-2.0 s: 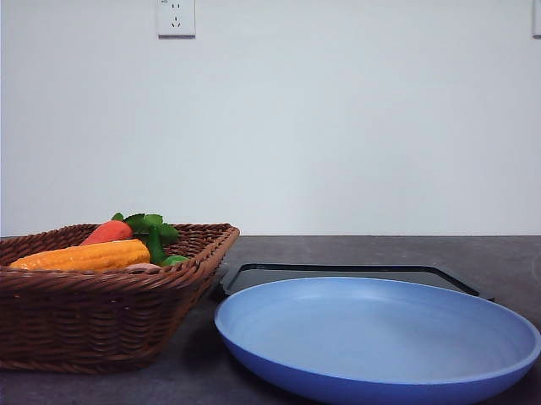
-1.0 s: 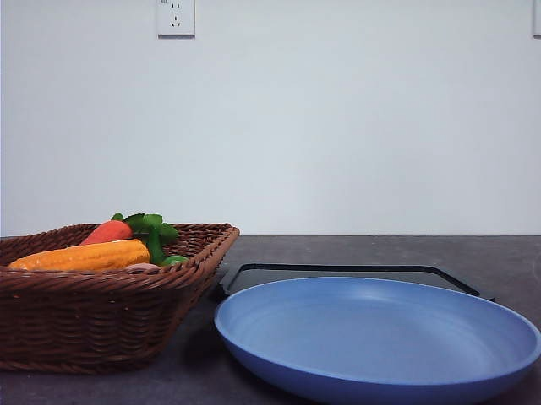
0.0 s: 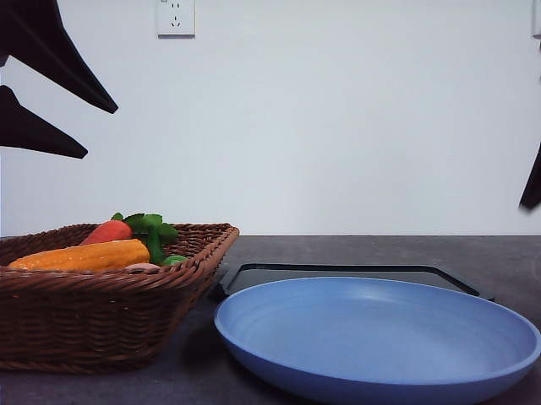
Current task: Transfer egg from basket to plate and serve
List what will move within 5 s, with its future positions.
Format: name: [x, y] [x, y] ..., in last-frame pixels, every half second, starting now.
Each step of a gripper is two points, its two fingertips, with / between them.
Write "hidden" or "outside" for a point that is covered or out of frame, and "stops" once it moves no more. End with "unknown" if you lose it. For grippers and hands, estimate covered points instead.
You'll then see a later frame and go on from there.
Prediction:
brown egg: [141, 284] [141, 284] [141, 284] [141, 284] [141, 284] [141, 284] hidden [162, 214] [288, 116] [344, 194] [367, 224]
blue plate: [378, 341] [378, 341] [381, 329] [427, 293] [451, 271] [451, 272] [451, 274] [446, 270] [436, 262] stops
left gripper: [116, 110]/[85, 154] [119, 112]/[87, 158] [127, 110]/[93, 159] [153, 158]/[95, 206] [170, 239]/[104, 261] [174, 283]/[115, 288] [154, 294]/[109, 293] [193, 212]/[145, 223] [315, 102]/[268, 130] [376, 188]/[325, 195] [400, 223]/[348, 221]
right gripper: [522, 206]/[529, 210] [465, 316]/[512, 324] [484, 311]/[499, 324] [524, 289]/[536, 302] outside outside outside outside outside outside outside

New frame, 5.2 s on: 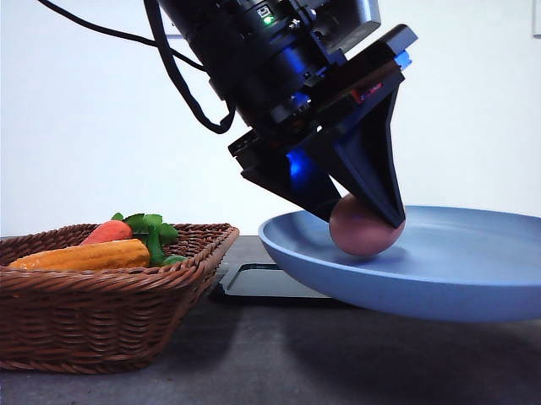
brown egg: [367, 224] [359, 224] [353, 257] [333, 242] [311, 246] [301, 254] stops
blue plate: [433, 263] [428, 261] [419, 291] [373, 261] [354, 262] [358, 268] stops
left gripper: [400, 223]/[348, 221] [405, 224]/[340, 224] [383, 146]/[324, 165] outside outside outside [157, 8]/[152, 12] [118, 89]/[113, 92] [65, 122]/[60, 127] [36, 70]/[32, 78] [28, 35]/[25, 45]
right gripper: outside outside outside [454, 258]/[470, 264] [423, 259]/[436, 264] [423, 258]/[445, 268] [443, 202]/[459, 212] [461, 157]/[467, 161] [461, 155]/[467, 160] [463, 145]/[467, 153] [463, 130]/[467, 138]

